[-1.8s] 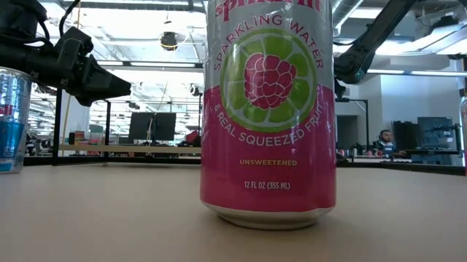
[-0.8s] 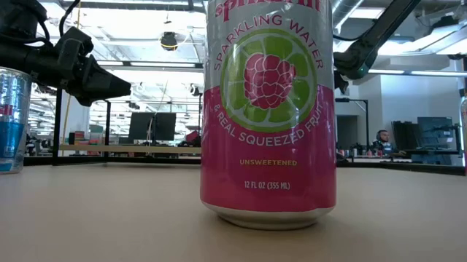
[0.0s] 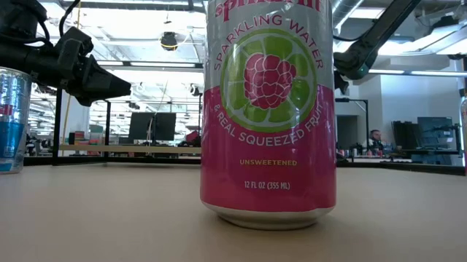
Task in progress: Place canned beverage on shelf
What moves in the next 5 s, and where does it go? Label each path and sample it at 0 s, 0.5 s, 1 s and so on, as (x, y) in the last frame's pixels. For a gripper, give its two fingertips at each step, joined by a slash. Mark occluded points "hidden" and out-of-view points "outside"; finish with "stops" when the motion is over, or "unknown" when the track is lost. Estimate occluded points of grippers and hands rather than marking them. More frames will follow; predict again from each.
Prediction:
robot's right gripper: (258, 113)/(264, 114) (256, 110)/(262, 112) (255, 111)/(265, 112) (257, 116)/(268, 116) (258, 118)/(268, 119) (259, 120)/(267, 121) (263, 125)/(267, 125) (273, 131)/(273, 131) (267, 119)/(271, 120) (267, 96)/(275, 95) (264, 92)/(271, 92)

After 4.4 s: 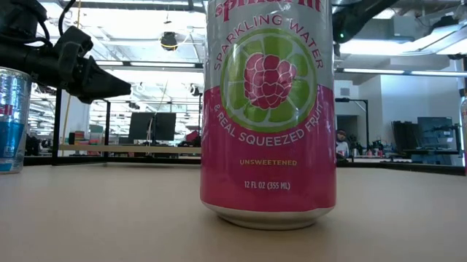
robot's right gripper: (269, 100)/(277, 100) (264, 91)/(271, 91) (265, 97)/(267, 95) (264, 100)/(263, 103) (259, 115)/(259, 117) (258, 113)/(257, 116) (255, 117)/(255, 120) (256, 132)/(255, 133) (272, 130)/(268, 135) (280, 120)/(273, 131) (297, 110)/(282, 123)

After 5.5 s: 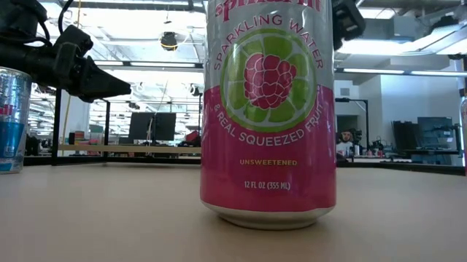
robot's left gripper: (130, 91)/(129, 88) (130, 91)/(129, 88) (130, 88)/(130, 85) (146, 57)/(142, 47) (213, 44)/(206, 33) (251, 76)/(245, 66) (250, 89)/(243, 80) (247, 97)/(240, 89) (252, 83)/(247, 75) (251, 85)/(247, 77) (251, 87)/(249, 80)
robot's right gripper: (293, 69)/(269, 78) (249, 91)/(229, 93) (247, 75)/(228, 77) (295, 50)/(279, 58) (306, 68)/(294, 70) (302, 67)/(293, 67) stops

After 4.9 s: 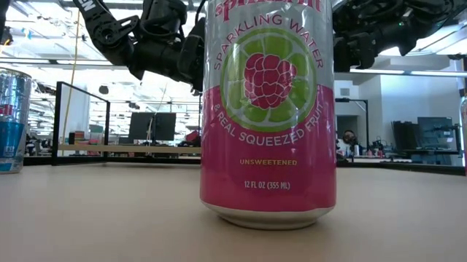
silver Diet Coke can: hidden hidden hidden hidden hidden hidden hidden hidden (185, 95) (174, 109) (175, 120)
robot's left gripper: (251, 87)/(248, 80) (252, 84)/(251, 77) (249, 88)/(254, 79) (248, 96)/(250, 86) (244, 107)/(244, 97) (242, 110)/(242, 101) (242, 110)/(242, 105) (232, 76)/(228, 66) (190, 75)/(187, 69) (176, 90)/(177, 87) (179, 101)/(181, 98)

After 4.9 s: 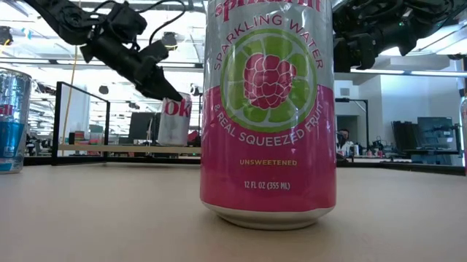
silver Diet Coke can: (175, 119) (175, 120) (177, 120) (177, 120) (177, 120) (178, 120) (181, 121) (183, 122) (184, 122) stops
robot's left gripper: (179, 100)/(181, 97) (179, 101)/(181, 98) (184, 89)/(187, 85) (180, 67)/(181, 58) (166, 85)/(164, 82) (167, 111)/(167, 111) (168, 123)/(168, 123) (177, 120)/(177, 120) (184, 113)/(184, 113) (188, 121)/(188, 121) (189, 120)/(189, 120)
robot's right gripper: (300, 68)/(291, 68) (300, 68)/(291, 68) (301, 69)/(291, 69) (301, 70)/(292, 70) (301, 70)/(292, 70) (300, 68)/(291, 68) (300, 68)/(291, 68) (301, 69)/(291, 69) (301, 68)/(291, 68) (301, 68)/(291, 68) (289, 81)/(281, 79)

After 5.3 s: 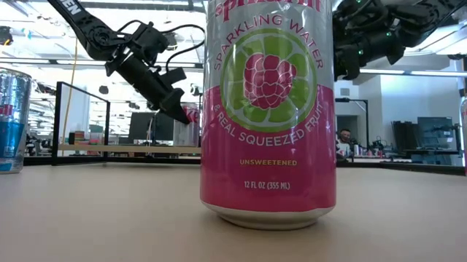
robot's left gripper: (187, 121)/(187, 121) (192, 104)/(192, 104) (145, 30)/(145, 30) (124, 26)/(124, 26) outside outside outside outside outside outside outside
robot's right gripper: (289, 77)/(282, 76) (289, 77)/(282, 76) (290, 78)/(282, 77) (288, 71)/(281, 74) (293, 37)/(279, 48) outside outside outside outside outside/(273, 2) outside

